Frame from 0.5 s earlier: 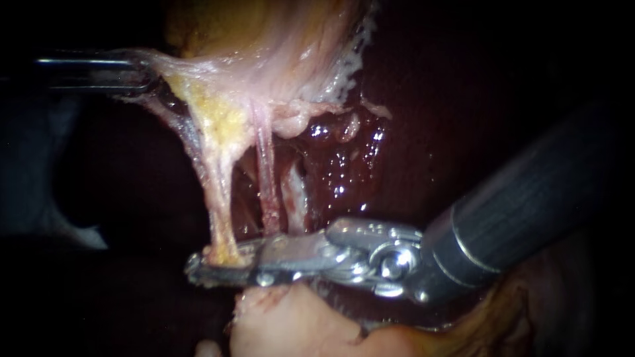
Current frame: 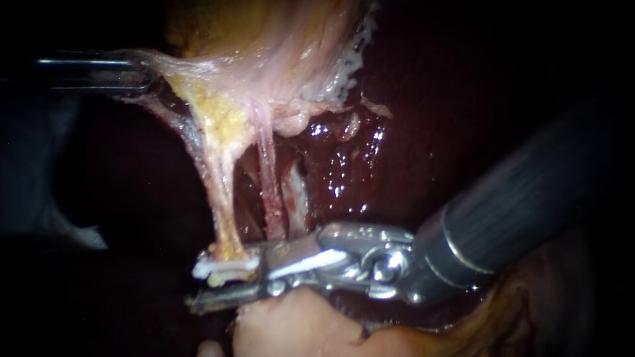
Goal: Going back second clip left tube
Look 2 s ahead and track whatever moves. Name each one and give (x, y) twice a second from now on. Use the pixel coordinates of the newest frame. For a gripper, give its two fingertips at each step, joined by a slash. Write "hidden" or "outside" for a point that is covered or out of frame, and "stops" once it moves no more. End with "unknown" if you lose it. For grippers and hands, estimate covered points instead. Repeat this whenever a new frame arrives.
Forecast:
white surgical clip: (225, 267) (228, 256) (231, 245) (236, 238) (240, 239)
pale yellowish tissue tube: (222, 208) (225, 204) (228, 199) (232, 197) (236, 197)
left gripper: (162, 68)/(157, 86) (162, 68)/(158, 86) (163, 68)/(158, 85) (168, 70)/(163, 85) (175, 71)/(170, 87)
right gripper: (198, 258)/(189, 304) (256, 230)/(250, 282) (313, 201)/(311, 260) (360, 179)/(360, 242) (379, 172)/(379, 235)

